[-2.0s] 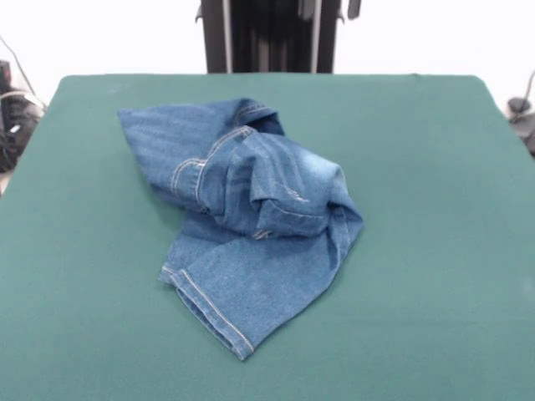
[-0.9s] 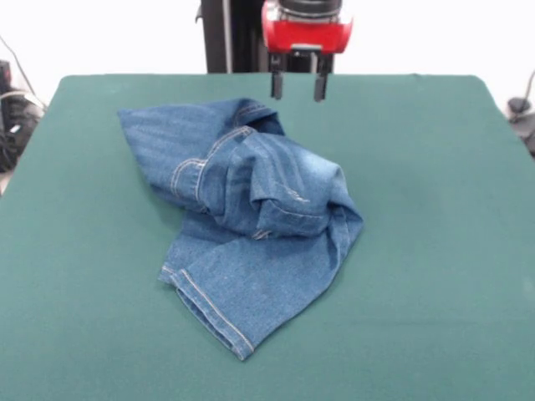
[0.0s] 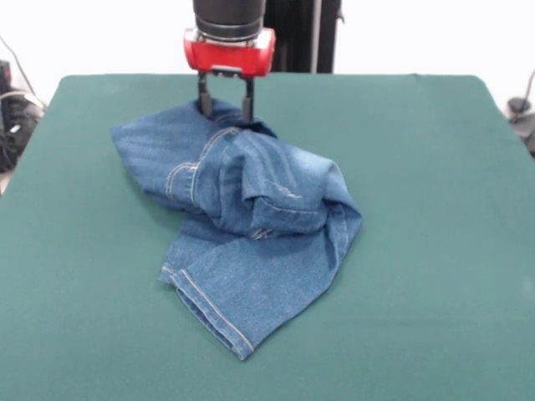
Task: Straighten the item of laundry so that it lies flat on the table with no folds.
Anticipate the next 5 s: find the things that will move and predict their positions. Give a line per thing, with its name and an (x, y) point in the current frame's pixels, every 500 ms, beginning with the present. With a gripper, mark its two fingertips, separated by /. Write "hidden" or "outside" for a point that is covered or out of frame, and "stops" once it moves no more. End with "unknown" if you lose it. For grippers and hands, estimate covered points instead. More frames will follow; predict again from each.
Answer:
gripper: (249, 125)/(219, 122) (252, 135)/(222, 132) (257, 145)/(226, 142) (260, 150)/(228, 148) (260, 151)/(228, 148) (258, 151)/(226, 149) (242, 151)/(242, 151) (239, 142)/(239, 142) (255, 70)/(255, 70) (259, 35)/(259, 35) (261, 43)/(249, 42)

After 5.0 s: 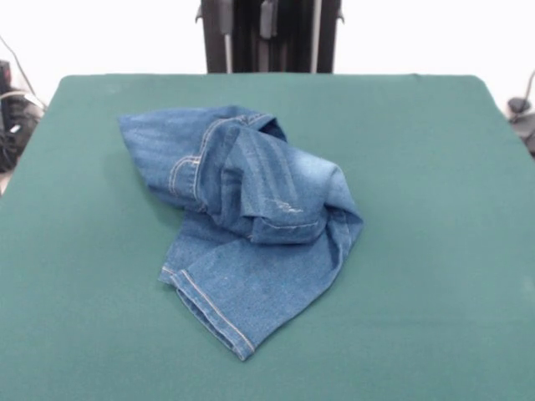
gripper: (259, 42)/(253, 41) (277, 68)/(241, 65) (279, 115)/(245, 113) (280, 141)/(247, 140) (266, 168)/(234, 166) (253, 176)/(248, 176) (251, 169)/(251, 169) (261, 105)/(261, 105) (295, 24)/(295, 24) (287, 40)/(246, 37) (257, 103)/(220, 99)

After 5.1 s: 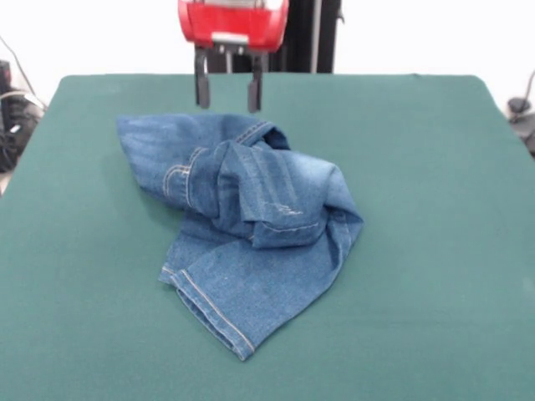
blue denim jeans: (244, 216) (244, 216) (244, 219) (240, 223) (242, 221) (248, 215) (266, 195) (270, 177) (278, 164) (319, 157) (350, 144)
gripper: (256, 113)/(219, 110) (257, 159)/(222, 156) (256, 194)/(221, 192) (256, 245)/(223, 242) (239, 252)/(239, 252) (256, 214)/(256, 214) (302, 115)/(302, 115) (319, 57)/(319, 57) (325, 39)/(325, 39) (374, 40)/(374, 40) (422, 38)/(422, 38)

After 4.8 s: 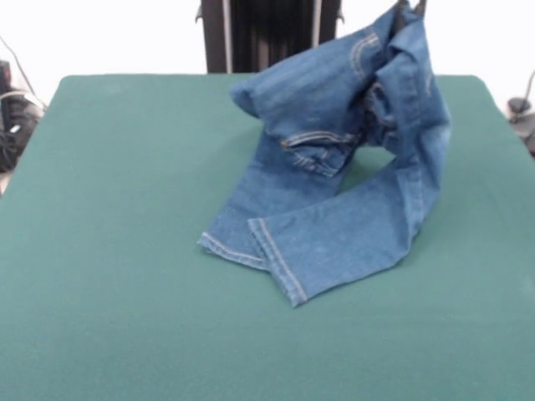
blue denim jeans: (344, 149) (359, 137) (364, 133) (355, 145) (341, 149) (307, 138) (256, 130) (198, 125) (131, 117) (69, 128) (39, 139)
gripper: (408, 42)/(408, 42) (431, 28)/(431, 28) (415, 22)/(415, 22) (358, 46)/(358, 46) (306, 58)/(306, 58) (260, 42)/(260, 42) (194, 36)/(194, 36) (115, 36)/(115, 36) outside outside outside

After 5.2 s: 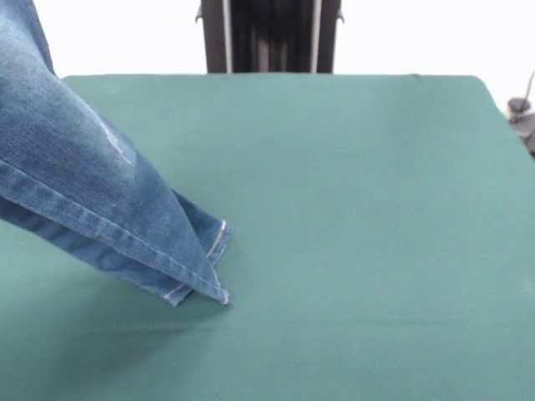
blue denim jeans: (27, 144) (13, 160) (7, 173) (7, 185) (15, 184) (43, 185) (71, 189) (123, 195) (166, 208) (191, 215) (202, 211)
gripper: outside outside outside outside outside outside (32, 47)/(32, 47) (134, 77)/(134, 77) (209, 103)/(209, 103) (257, 120)/(257, 120) (273, 113)/(273, 113)

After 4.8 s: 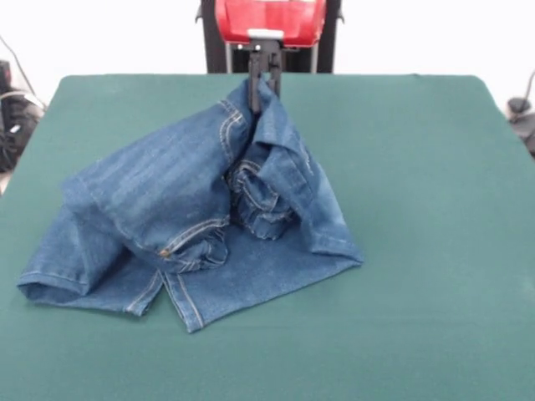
blue denim jeans: (197, 213) (208, 208) (218, 195) (246, 166) (267, 145) (268, 148) (264, 149) (272, 148) stops
gripper: (271, 118)/(271, 118) (268, 104)/(268, 104) (282, 86)/(282, 86) (319, 56)/(319, 56) (342, 43)/(342, 43) (355, 51)/(328, 47) (343, 44)/(317, 37) outside outside (246, 33)/(212, 24) (269, 99)/(237, 89)

